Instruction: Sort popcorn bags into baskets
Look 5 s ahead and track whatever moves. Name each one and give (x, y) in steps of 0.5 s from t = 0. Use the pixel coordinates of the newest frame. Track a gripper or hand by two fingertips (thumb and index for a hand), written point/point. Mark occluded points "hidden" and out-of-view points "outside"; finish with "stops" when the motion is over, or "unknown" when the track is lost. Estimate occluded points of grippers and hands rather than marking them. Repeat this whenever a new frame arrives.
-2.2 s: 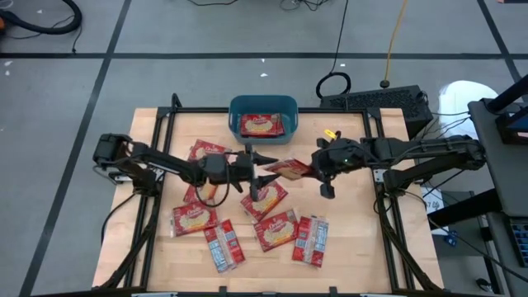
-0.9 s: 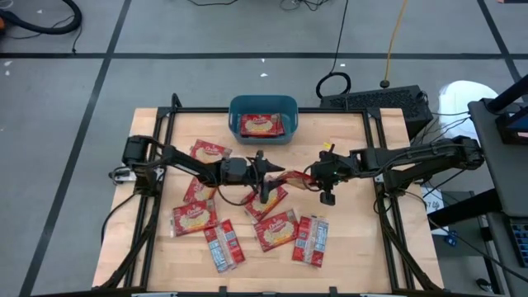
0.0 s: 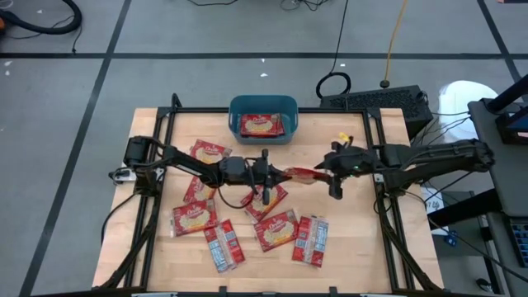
red popcorn bag: (304, 175) (302, 169) (299, 162) (297, 155) (293, 147) (286, 140) (279, 132) (271, 123) (264, 117) (265, 121) (267, 123)
robot's left gripper: (292, 176)/(292, 177) (289, 167)/(289, 168) (286, 152)/(286, 153) (285, 154)/(285, 155) (285, 153)/(286, 154) (288, 152)/(289, 154) (264, 133)/(271, 145) (222, 128)/(229, 134) (233, 131)/(238, 136) (240, 134)/(245, 139) (241, 134)/(245, 139)
robot's right gripper: (314, 178)/(315, 169) (315, 171)/(316, 160) (320, 149)/(323, 138) (312, 154)/(313, 143) (300, 150)/(300, 141) (305, 147)/(305, 146) (301, 133)/(301, 131) (274, 115)/(274, 114) (270, 116)/(270, 115) (268, 122)/(268, 121) (270, 125)/(270, 123)

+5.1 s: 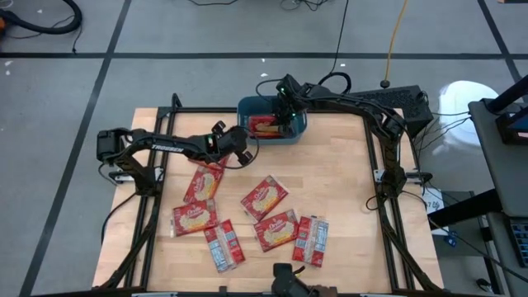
robot's left gripper: (241, 134)/(245, 139) (241, 134)/(245, 139) (242, 136)/(246, 142) (244, 138)/(249, 144) (247, 138)/(251, 143) (248, 140)/(252, 145) (251, 141)/(255, 147) (262, 122)/(262, 122) (264, 124)/(264, 124) (258, 120)/(258, 120) (261, 117)/(261, 117)
robot's right gripper: (270, 125)/(270, 123) (269, 120)/(270, 114) (270, 129)/(270, 125) (276, 127)/(276, 127) (275, 120)/(275, 119) (270, 120)/(270, 119) (277, 135)/(277, 134) (303, 156)/(303, 156) (309, 169)/(309, 169) stops

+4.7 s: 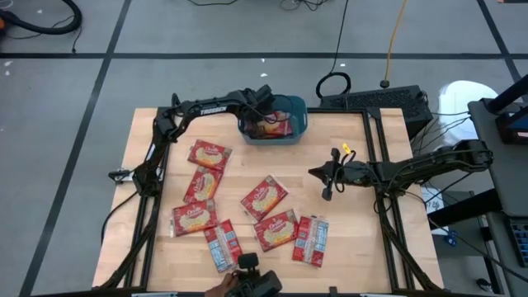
hand on the left: (236, 283)/(230, 275) (252, 294)/(246, 288) (250, 287)/(242, 280) (245, 282)/(239, 275) (240, 280)/(236, 271) outside outside outside outside outside outside
robot's left gripper: (258, 116)/(258, 116) (270, 127)/(270, 127) (269, 123)/(269, 124) (264, 119)/(264, 120) (265, 116)/(266, 117) (268, 129)/(268, 130) (258, 185)/(258, 186) (245, 201)/(246, 204) (237, 197)/(241, 210) (238, 199)/(240, 208) (245, 197)/(246, 204)
robot's right gripper: (308, 171)/(308, 170) (308, 173)/(308, 173) (308, 173)/(308, 173) (308, 174)/(308, 173) (308, 174)/(308, 173) (308, 189)/(308, 189) (310, 198)/(310, 197) (305, 197)/(305, 196) (301, 201)/(301, 200) stops

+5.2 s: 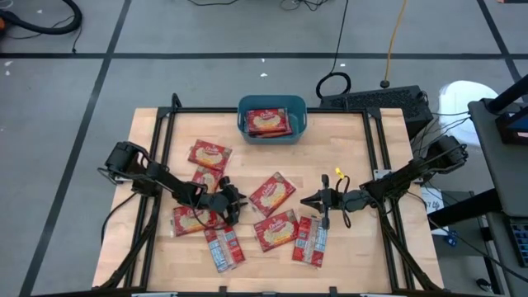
red popcorn bag: (272, 194) (272, 194) (276, 191) (280, 187) (280, 185) (282, 187) (284, 189) (284, 190) (284, 192) (285, 191) (286, 185)
robot's left gripper: (246, 199)/(247, 204) (247, 194)/(250, 208) (252, 197)/(253, 204) (259, 192)/(259, 193) (261, 187)/(261, 187) (265, 190)/(265, 190) (266, 192)/(266, 192) (266, 192)/(266, 192) (265, 190)/(265, 190) (264, 185)/(264, 189) (254, 175)/(257, 188)
robot's right gripper: (300, 201)/(300, 201) (300, 201)/(300, 200) (300, 201)/(300, 200) (299, 193)/(299, 192) (297, 188)/(299, 182) (294, 176)/(296, 166) (298, 177)/(299, 165) (298, 179)/(298, 168) (290, 192)/(289, 184) (288, 189)/(287, 188) (290, 183)/(290, 182)

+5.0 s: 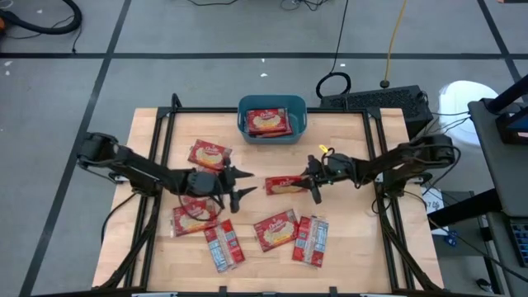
red popcorn bag: (286, 185) (288, 184) (289, 183) (290, 182) (290, 181) (290, 180) (288, 168) (283, 137) (278, 109) (275, 104) (270, 111)
robot's left gripper: (254, 175)/(257, 188) (263, 167)/(265, 178) (287, 170)/(289, 192) (289, 171)/(290, 186) (289, 175)/(290, 185) (289, 179)/(289, 181) (285, 175)/(285, 176) (274, 149)/(274, 150) (270, 107)/(271, 109) (272, 101)/(272, 102) (268, 109)/(268, 111)
robot's right gripper: (290, 183)/(290, 182) (289, 182)/(289, 181) (290, 185)/(290, 183) (291, 183)/(291, 181) (291, 183)/(291, 181) (291, 181)/(291, 179) (292, 180)/(294, 171) (304, 177)/(305, 166) (304, 182)/(305, 171) stops

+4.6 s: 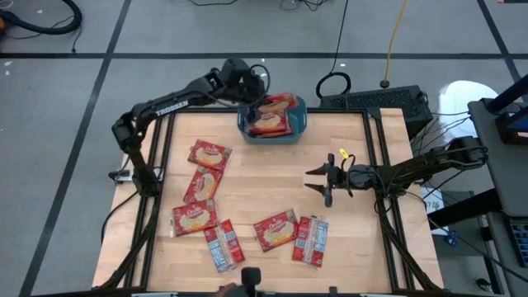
red popcorn bag: (275, 103) (269, 113) (268, 118) stops
hand on the left: (236, 291)/(233, 284) (231, 284)/(227, 276) (232, 281)/(228, 274) (232, 278)/(228, 270) (237, 279)/(233, 272) (246, 294)/(242, 289) outside outside outside outside outside
robot's left gripper: (271, 101)/(272, 103) (268, 112)/(268, 114) (267, 114)/(267, 116) (266, 107)/(267, 113) (267, 101)/(269, 108) (279, 122)/(281, 126) (290, 168)/(290, 170) (287, 206)/(287, 208) (276, 215)/(276, 217) (264, 218)/(265, 221) (255, 218)/(258, 231)
robot's right gripper: (304, 184)/(305, 174) (304, 184)/(305, 174) (304, 184)/(305, 174) (304, 184)/(305, 174) (304, 184)/(305, 174) (305, 187)/(306, 177) (307, 200)/(307, 190) (311, 216)/(310, 206) (308, 223)/(307, 212) (299, 221)/(298, 211) (287, 217)/(288, 207)

